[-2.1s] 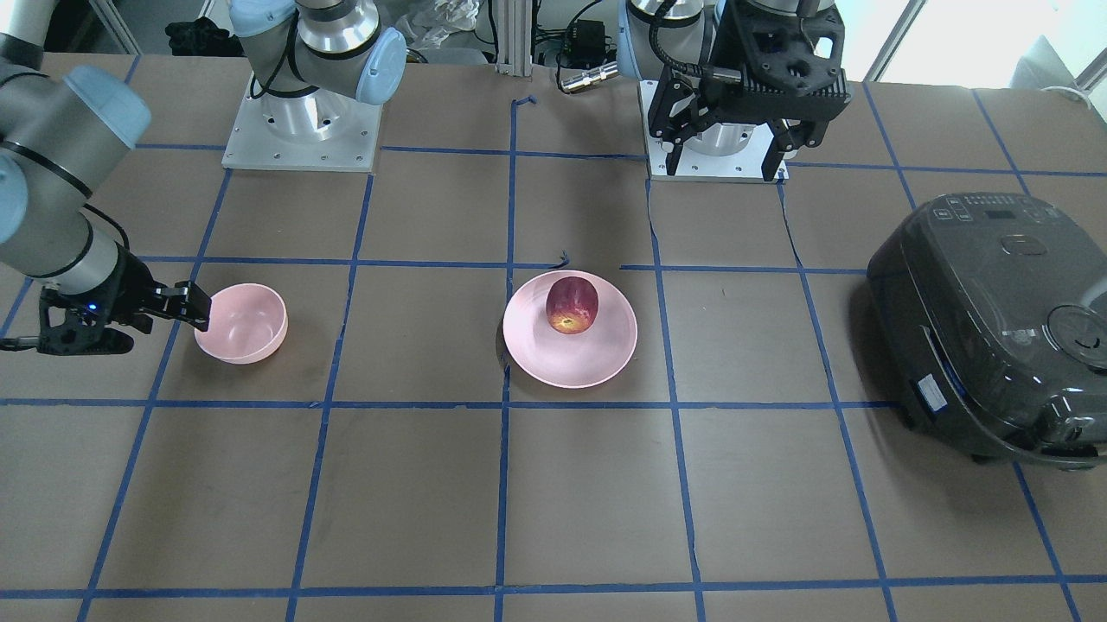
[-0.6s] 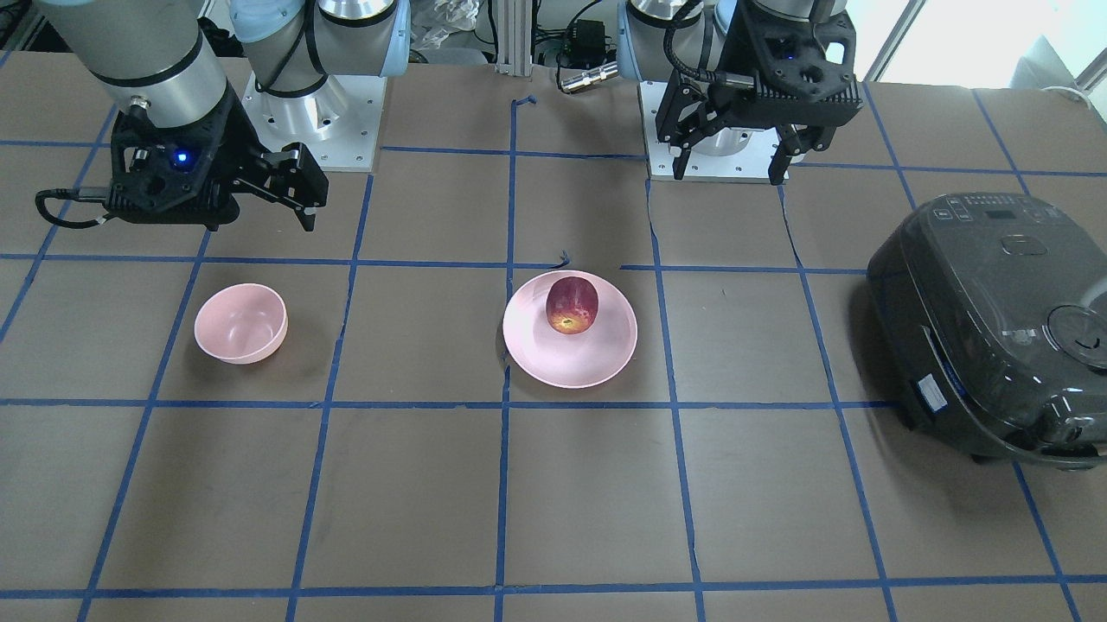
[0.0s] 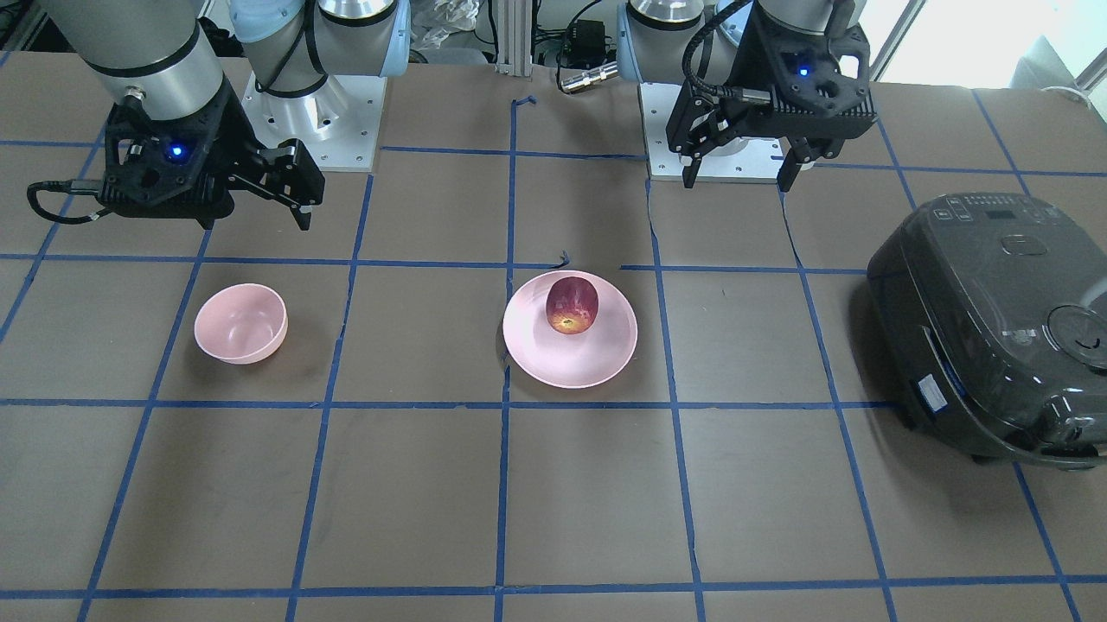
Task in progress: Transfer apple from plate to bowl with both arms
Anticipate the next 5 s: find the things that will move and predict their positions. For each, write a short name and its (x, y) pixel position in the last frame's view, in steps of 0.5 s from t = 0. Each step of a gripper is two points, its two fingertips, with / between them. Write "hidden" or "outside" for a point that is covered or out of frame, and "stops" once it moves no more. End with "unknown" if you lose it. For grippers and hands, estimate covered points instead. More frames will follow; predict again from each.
red apple: (573, 304) (573, 304) (573, 304) (573, 304) (573, 304) (573, 304) (573, 304) (573, 306) (573, 312) (556, 316) (532, 315)
small pink bowl: (240, 323) (240, 323) (240, 323) (240, 323) (240, 323) (240, 323) (244, 320) (266, 310) (340, 312) (391, 321) (406, 324)
robot's left gripper: (777, 188)/(691, 185) (781, 189)/(696, 188) (789, 193)/(702, 190) (768, 225)/(686, 223) (669, 277)/(594, 278) (620, 306)/(557, 305) (604, 307)/(545, 305) (601, 310)/(545, 308) (595, 318)/(547, 316) (596, 325)/(542, 324) (580, 319)/(524, 327)
robot's right gripper: (304, 223)/(217, 223) (303, 224)/(216, 223) (254, 244)/(168, 241) (180, 278)/(104, 283) (222, 311)/(157, 315) (245, 326)/(187, 329) (236, 326)/(210, 327) (220, 306)/(217, 306) (310, 312)/(307, 312) (391, 322)/(387, 322) (401, 331)/(373, 332)

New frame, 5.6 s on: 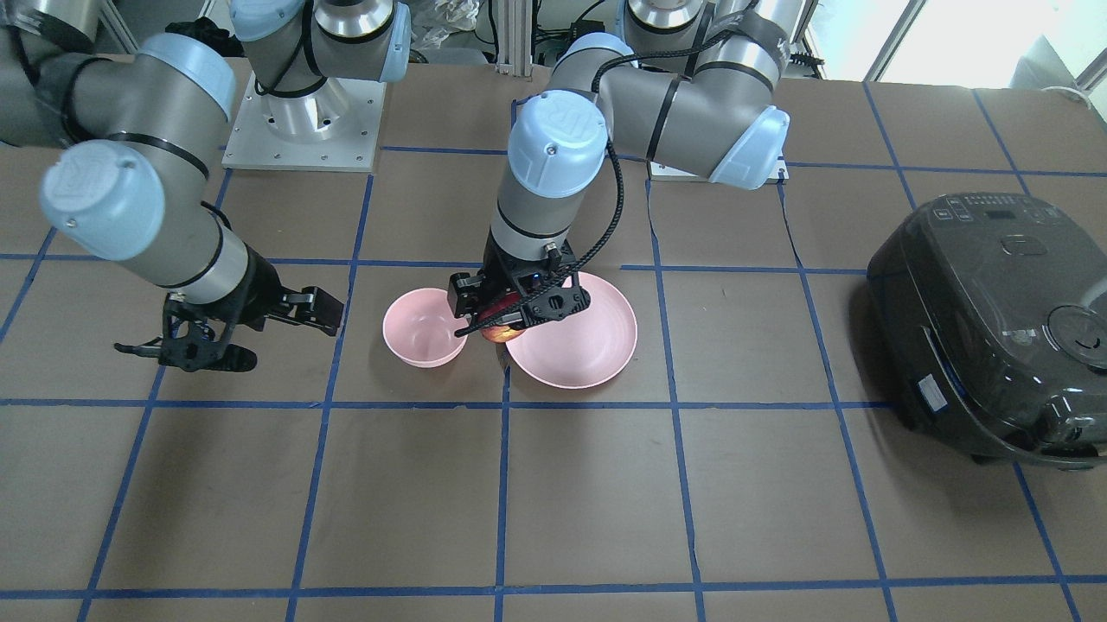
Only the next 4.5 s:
red apple: (503, 314) (456, 321) (423, 325) stops
robot's left gripper: (523, 307)/(471, 323) (450, 311)/(400, 328) (446, 319)/(397, 336) (453, 318)/(393, 336) (496, 310)/(430, 322) (617, 254)/(536, 252) (730, 204)/(644, 200) (747, 187)/(661, 183) stops
robot's right gripper: (333, 328)/(267, 323) (275, 311)/(202, 304) (249, 305)/(173, 299) (240, 307)/(163, 300) (224, 303)/(143, 295) (244, 272)/(156, 267) (287, 254)/(200, 248) (289, 247)/(203, 241) stops

